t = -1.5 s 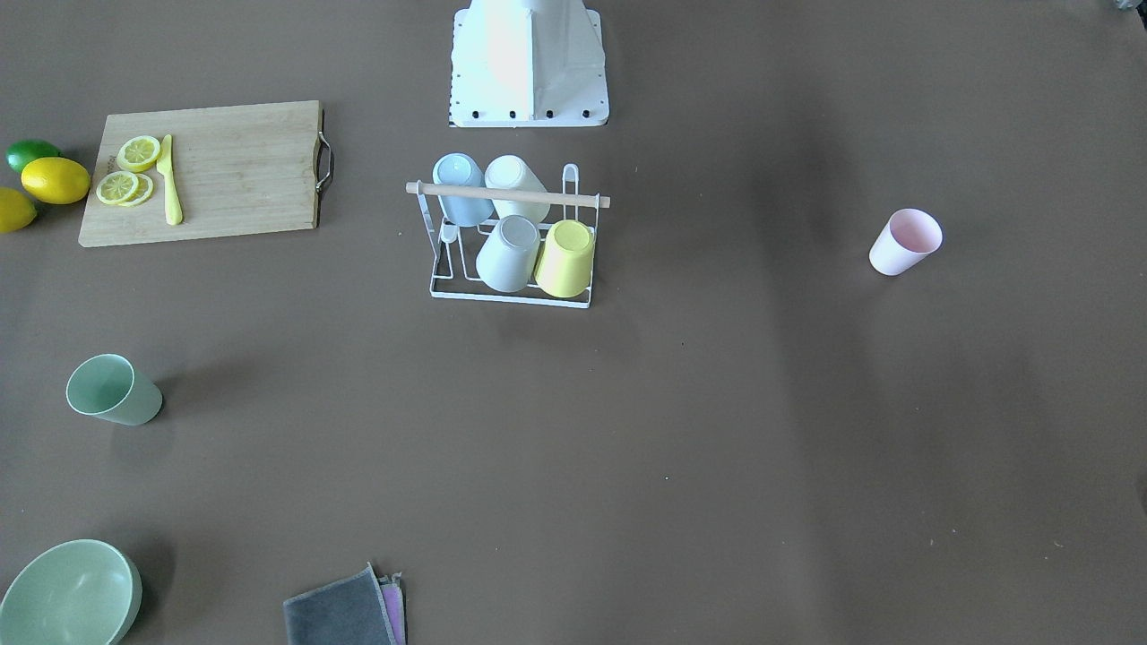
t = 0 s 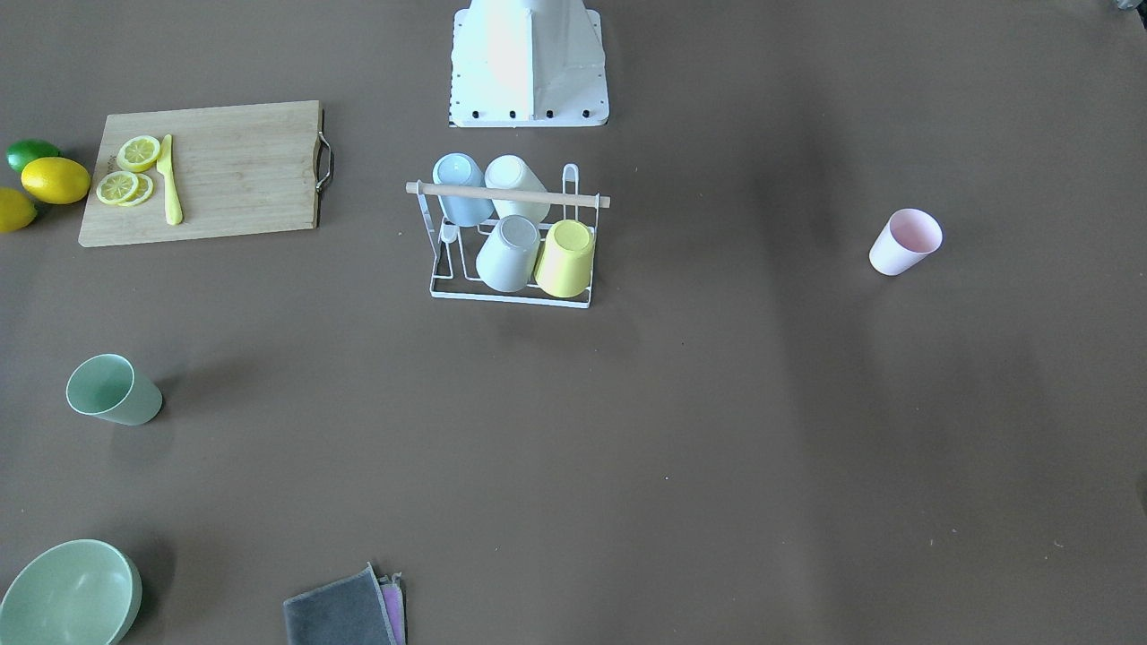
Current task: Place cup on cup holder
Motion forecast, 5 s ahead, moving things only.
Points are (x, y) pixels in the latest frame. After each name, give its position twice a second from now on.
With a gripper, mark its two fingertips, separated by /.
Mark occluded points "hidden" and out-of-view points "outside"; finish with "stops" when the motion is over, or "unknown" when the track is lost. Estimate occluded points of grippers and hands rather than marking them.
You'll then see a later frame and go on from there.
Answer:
robot's left gripper: outside outside outside outside outside outside/(1136, 244) outside/(1074, 262) (1036, 286)/(977, 244) (929, 253)/(897, 207) (895, 246)/(873, 198) (891, 246)/(871, 199)

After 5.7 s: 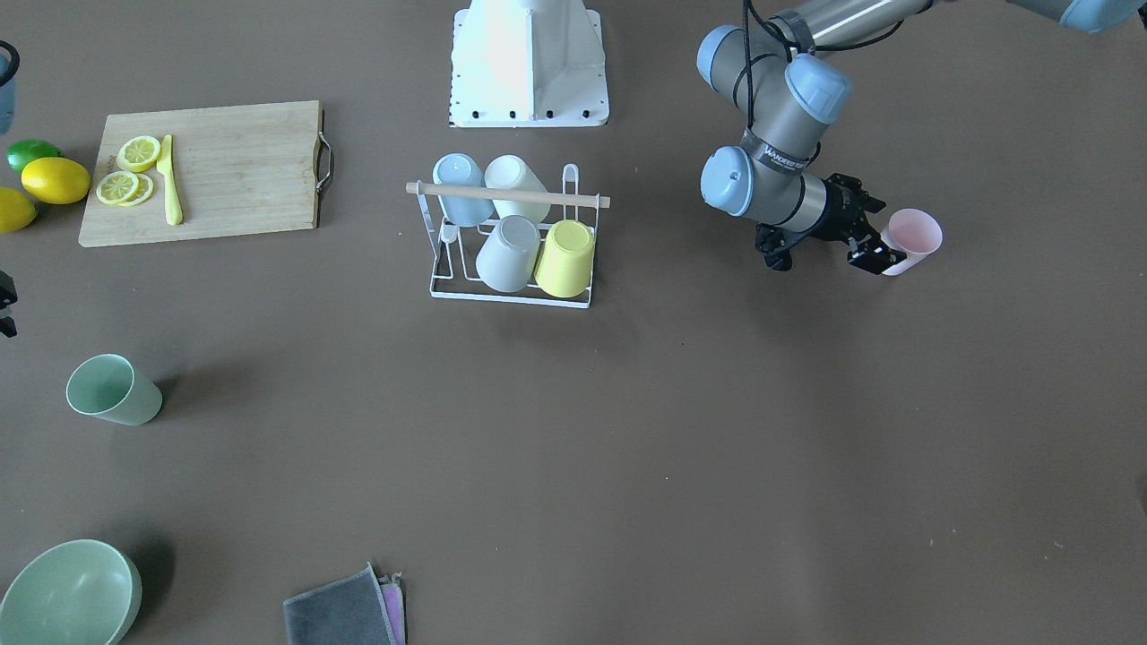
pink cup: (905, 242) (905, 242) (905, 242) (906, 242) (912, 240) (918, 239) (924, 240) (939, 242) (959, 245) (965, 262) (953, 269)
robot's left gripper: (901, 256)/(882, 209) (904, 262)/(885, 215) (910, 264)/(891, 218) (916, 264)/(897, 217) (924, 265)/(905, 218) (932, 267)/(912, 221) (938, 270)/(918, 226) (948, 268)/(932, 231) (974, 265)/(955, 230) (986, 294)/(959, 258) (989, 308)/(955, 273)
robot's right gripper: (10, 334)/outside (73, 331)/outside (122, 328)/(29, 369) (142, 326)/(54, 366) (154, 338)/(71, 383) (140, 356)/(69, 402) (148, 387)/(77, 443) (163, 388)/(97, 444) (163, 377)/(102, 435) (160, 363)/(102, 421) (160, 363)/(109, 424)

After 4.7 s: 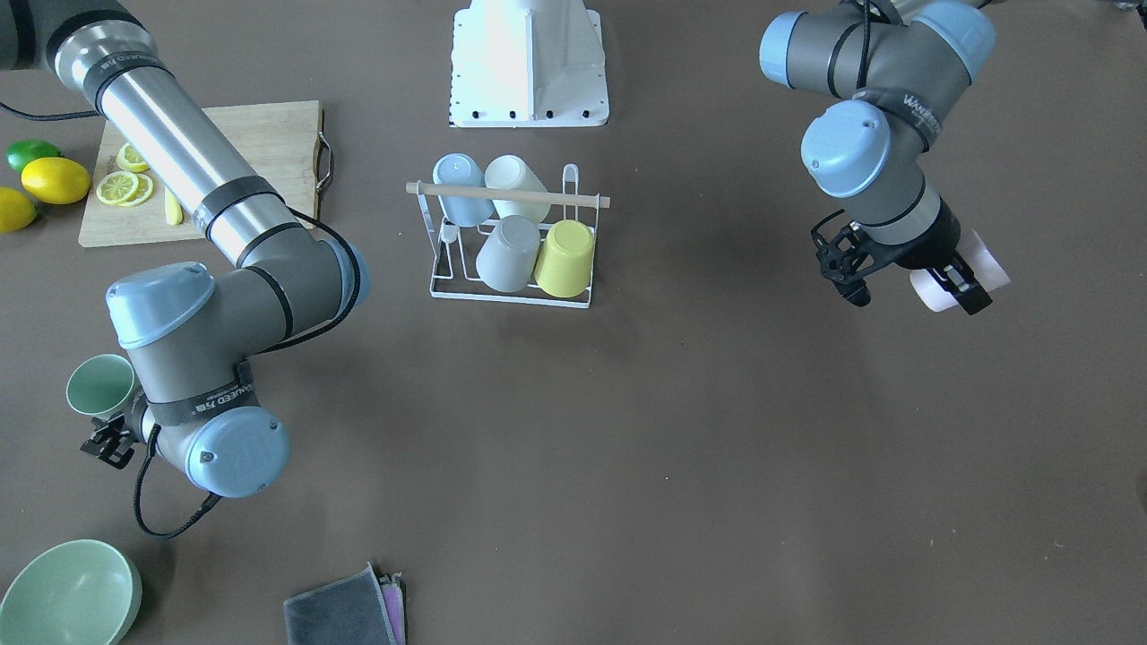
pink cup: (959, 271) (949, 268) (940, 265) (883, 246) (782, 213) (680, 180) (631, 162) (599, 149) (566, 136) stops
green cup: (113, 389) (113, 389) (113, 389) (113, 389) (112, 389) (111, 389) (112, 388) (112, 388) (113, 387) (105, 384) (60, 372)
robot's left gripper: (981, 304)/(951, 269) (994, 304)/(956, 272) (982, 293)/(934, 267) (931, 308)/(880, 284) (819, 323)/(771, 294) (681, 245)/(645, 209) (581, 147)/(562, 104) (557, 144)/(545, 102) (536, 161)/(526, 126) (545, 151)/(538, 122) (545, 158)/(538, 129)
robot's right gripper: (161, 363)/(105, 422) (161, 362)/(113, 425) (163, 358)/(117, 419) (160, 358)/(115, 419) (148, 362)/(106, 424) (142, 361)/(103, 424) (134, 362)/(97, 425) (130, 360)/(92, 424) (128, 361)/(94, 419) (119, 362)/(93, 410) (75, 351)/(45, 400)

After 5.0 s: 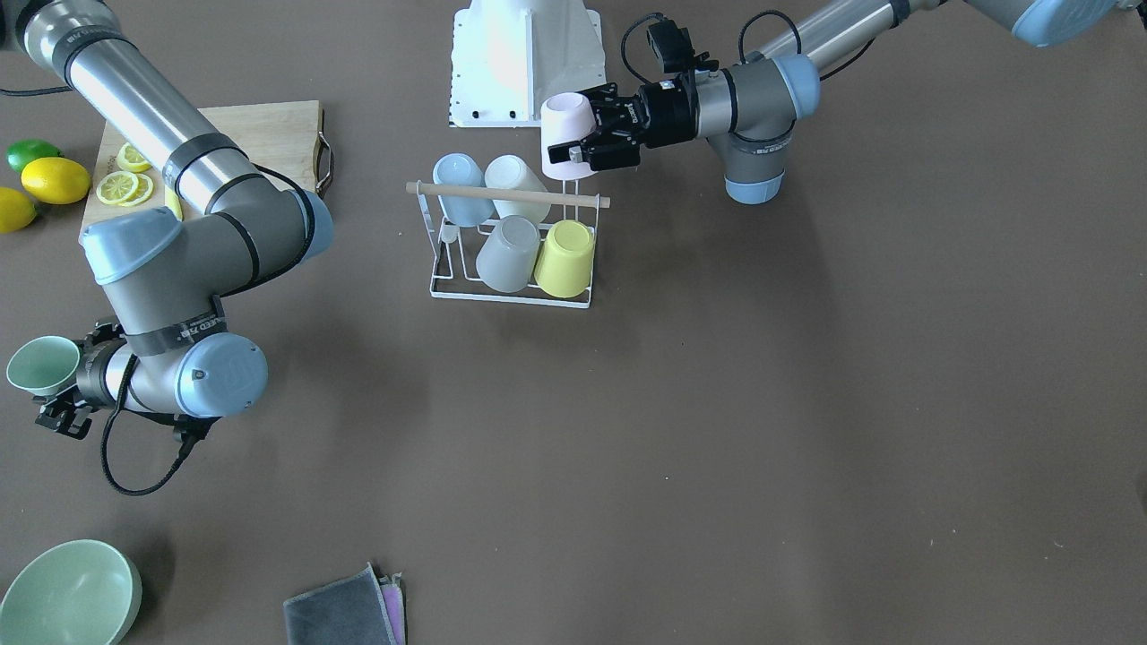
pink cup: (566, 136) (567, 145) (568, 152) (568, 155) (569, 161) (573, 183) stops
green cup: (57, 371) (99, 386) (141, 400) (192, 411) (241, 419) (288, 402) (307, 393) (316, 386) (345, 359) (389, 314) (415, 280)
robot's left gripper: (545, 156)/(538, 127) (545, 167)/(538, 138) (546, 173)/(540, 144) (547, 176)/(540, 147) (547, 180)/(541, 150) (550, 181)/(540, 141) (545, 176)/(535, 135) (540, 185)/(527, 141) (586, 261)/(562, 214) (686, 335)/(645, 288) (825, 365)/(770, 326)
robot's right gripper: (76, 351)/(46, 401) (98, 356)/(65, 407) (146, 368)/(111, 421) (208, 392)/(168, 445) (275, 390)/(232, 441) (323, 372)/(285, 425) (340, 376)/(304, 429) (353, 370)/(317, 422) (358, 343)/(324, 397) (422, 297)/(395, 350) (441, 257)/(417, 311)

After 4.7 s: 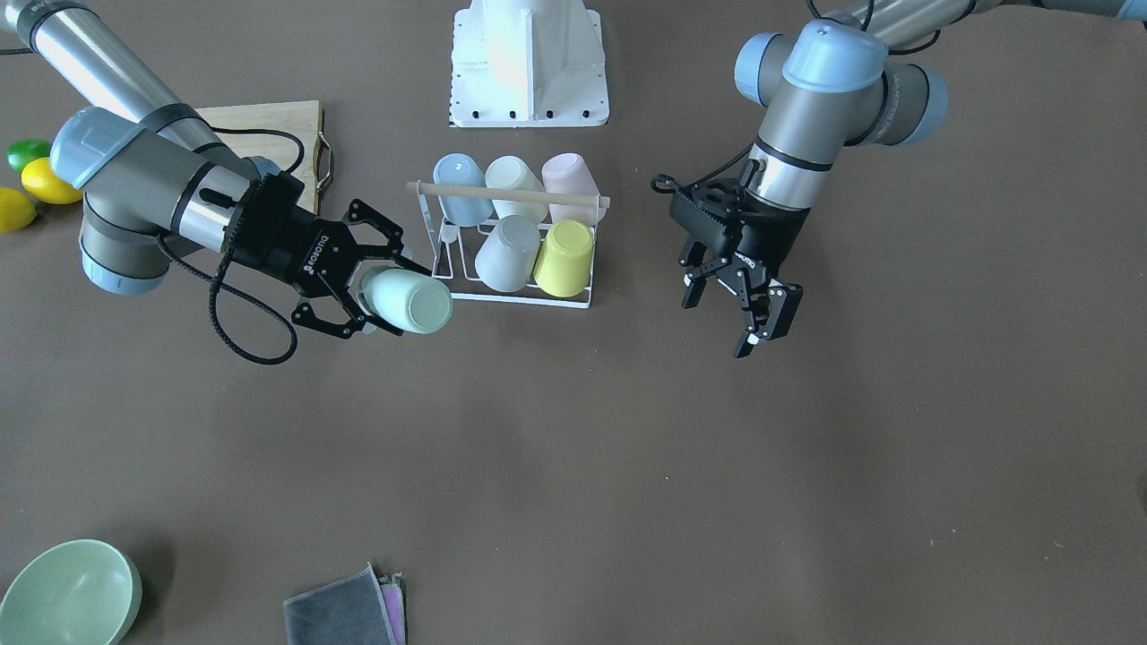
green cup: (405, 297) (422, 269) (438, 241) (446, 227) (445, 225) (442, 223) (439, 221) (443, 234) (448, 249) stops
robot's left gripper: (739, 356)/(691, 311) (876, 360)/(816, 325) (1001, 343)/(925, 323) (1118, 272)/(1047, 268) outside/(1138, 219) outside outside outside outside stops
robot's right gripper: (434, 281)/(408, 333) (446, 242)/(422, 296) (466, 216)/(447, 266) (470, 212)/(453, 260) (474, 209)/(458, 256) (467, 208)/(451, 254) (462, 207)/(447, 253) (456, 198)/(436, 254) (452, 195)/(430, 258) (390, 223)/(368, 290) (301, 261)/(266, 329)

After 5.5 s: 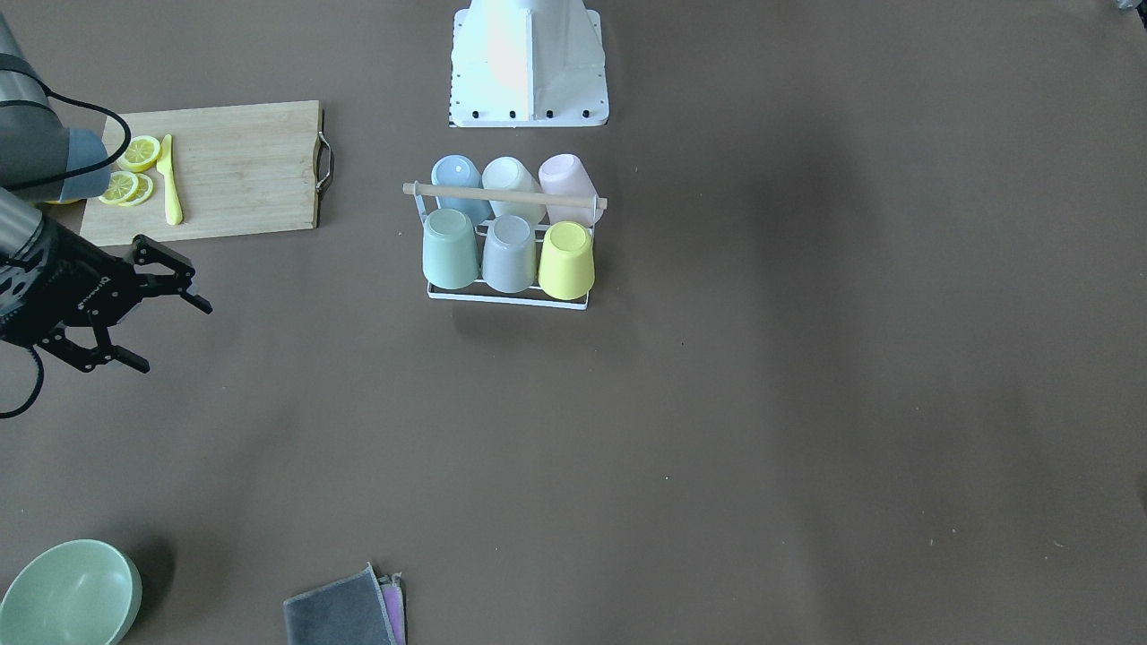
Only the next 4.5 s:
robot's right gripper: (211, 313)/(153, 368) (86, 347)/(9, 378) outside outside outside outside outside outside outside outside

